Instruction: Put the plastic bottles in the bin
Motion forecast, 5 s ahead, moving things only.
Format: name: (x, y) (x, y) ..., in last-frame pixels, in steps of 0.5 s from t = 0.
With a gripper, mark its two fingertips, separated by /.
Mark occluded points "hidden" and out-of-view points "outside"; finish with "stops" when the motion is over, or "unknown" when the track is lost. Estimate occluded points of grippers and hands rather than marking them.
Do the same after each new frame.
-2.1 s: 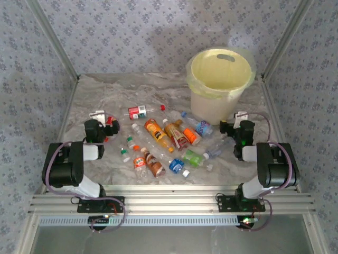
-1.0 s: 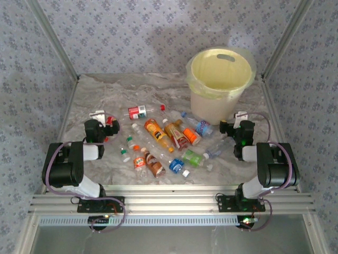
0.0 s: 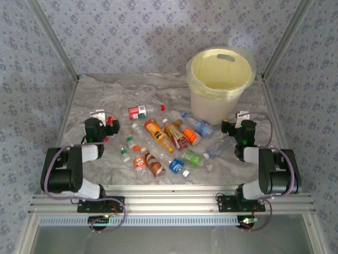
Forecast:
clear bluish bottle with white cap: (219, 148) (219, 148) (219, 148) (219, 148) (219, 148) (219, 148) (219, 147) (221, 146) (225, 145) (236, 139) (245, 118)
robot's left gripper: (97, 121)/(115, 119) (103, 109)/(122, 108) (129, 110)/(147, 113) (144, 122)/(158, 134) (152, 129)/(162, 144) (152, 129)/(162, 144) (150, 124)/(160, 139) (144, 113)/(157, 130) (154, 113)/(164, 131) (159, 120)/(168, 135) (154, 117)/(165, 132)
robot's right gripper: (226, 120)/(244, 121) (228, 116)/(247, 120) (230, 130)/(246, 141) (224, 137)/(235, 148) (222, 137)/(230, 148) (220, 138)/(228, 149) (220, 138)/(227, 147) (221, 137)/(226, 144) (225, 134)/(231, 139) (236, 130)/(243, 135) (255, 106)/(264, 110)

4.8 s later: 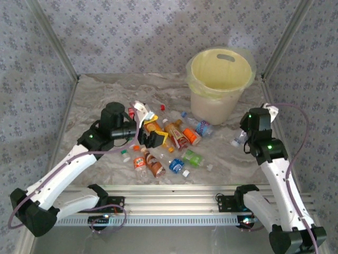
clear bluish bottle with white cap: (246, 131) (245, 99) (227, 69) (227, 61) (222, 69) (220, 77) (218, 80) hidden hidden hidden hidden
robot's left gripper: (158, 119)/(167, 134) (151, 114)/(163, 129) (150, 113)/(162, 128) (149, 112)/(162, 128) (149, 113)/(162, 128) (150, 114)/(162, 128) (150, 114)/(163, 129) (150, 114)/(163, 129) (150, 116)/(163, 130) (153, 120)/(162, 137) (158, 128)/(165, 146)
robot's right gripper: (249, 117)/(257, 121) (247, 83)/(257, 86) (225, 55)/(235, 55) (221, 48)/(230, 47) (217, 61)/(224, 61) (213, 75)/(221, 75) (211, 78)/(222, 78) (213, 75)/(225, 75) (218, 65)/(232, 65) (203, 101)/(217, 98) (194, 144)/(207, 139)

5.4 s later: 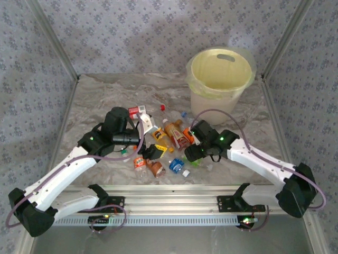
bottle with green label: (195, 159) (195, 159) (195, 160) (199, 159) (202, 159) (202, 158) (204, 157) (203, 141) (200, 110) (208, 77) (215, 66)
robot's left gripper: (160, 130)/(166, 149) (160, 130)/(167, 149) (160, 130)/(167, 149) (161, 130)/(167, 149) (161, 130)/(167, 148) (161, 130)/(167, 148) (161, 130)/(167, 148) (159, 127)/(167, 146) (152, 122)/(163, 140) stops
robot's right gripper: (189, 154)/(203, 148) (187, 158)/(201, 151) (186, 161)/(200, 154) (193, 161)/(206, 157) (196, 160)/(210, 156) (196, 159)/(208, 155) (197, 158)/(208, 154) (196, 147)/(207, 144) (194, 112)/(205, 108) (201, 75)/(213, 73) (211, 61)/(222, 60)

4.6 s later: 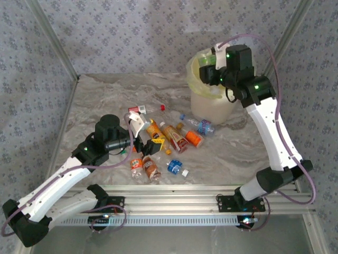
bottle with green label: (210, 70) (217, 65) (215, 71) (213, 76) hidden hidden hidden hidden hidden hidden hidden
robot's left gripper: (153, 122)/(164, 140) (152, 122)/(164, 139) (153, 122)/(164, 140) (153, 122)/(164, 140) (153, 123)/(164, 141) (154, 123)/(164, 141) (153, 127)/(162, 146) (148, 133)/(156, 153) (145, 139)/(153, 159) (145, 142)/(153, 161) (144, 142)/(152, 161)
robot's right gripper: (203, 70)/(215, 68) (211, 62)/(223, 61) (209, 72)/(219, 71) (204, 79)/(215, 78) (203, 79)/(216, 79) (208, 72)/(223, 72) (204, 87)/(218, 85) (188, 134)/(200, 128) (174, 155)/(184, 147) (167, 165)/(178, 155) (167, 166)/(178, 155)

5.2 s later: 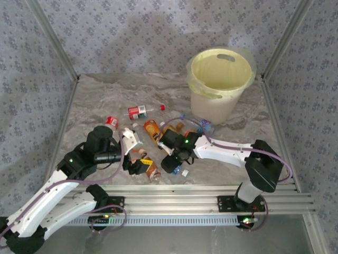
blue-label bottle with white cap: (172, 165) (172, 165) (171, 165) (174, 164) (181, 152) (190, 127) (202, 100) (215, 77) (223, 64) (226, 66) (226, 72)
robot's left gripper: (144, 142)/(152, 161) (144, 142)/(152, 161) (144, 142)/(152, 161) (144, 141)/(153, 160) (153, 126)/(162, 146) (162, 112)/(171, 132) (163, 116)/(172, 134) (162, 116)/(171, 134) (161, 117)/(170, 136) (162, 119)/(171, 138) (162, 120)/(171, 139)
robot's right gripper: (167, 167)/(177, 156) (168, 170)/(178, 159) (168, 171)/(177, 162) (171, 171)/(179, 163) (176, 159)/(185, 152) (182, 132)/(193, 126) (198, 100)/(210, 96) (209, 78)/(222, 76) (218, 62)/(231, 61) (224, 68)/(235, 68) (221, 74)/(234, 74)

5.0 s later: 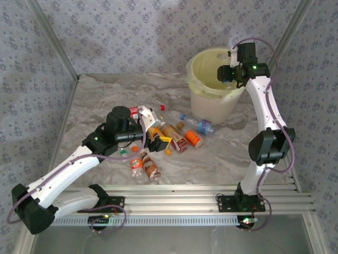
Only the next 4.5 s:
robot's left gripper: (162, 120)/(171, 138) (162, 120)/(171, 139) (160, 122)/(169, 142) (154, 123)/(162, 144) (140, 135)/(149, 155) (137, 142)/(147, 161) stops
robot's right gripper: (221, 74)/(234, 74) (220, 75)/(236, 76) (220, 73)/(236, 72) (203, 106)/(218, 103) (175, 144)/(187, 139) (156, 159)/(169, 155) (151, 168)/(164, 164) (148, 172)/(162, 167) (146, 172)/(160, 167) (149, 171)/(161, 167)

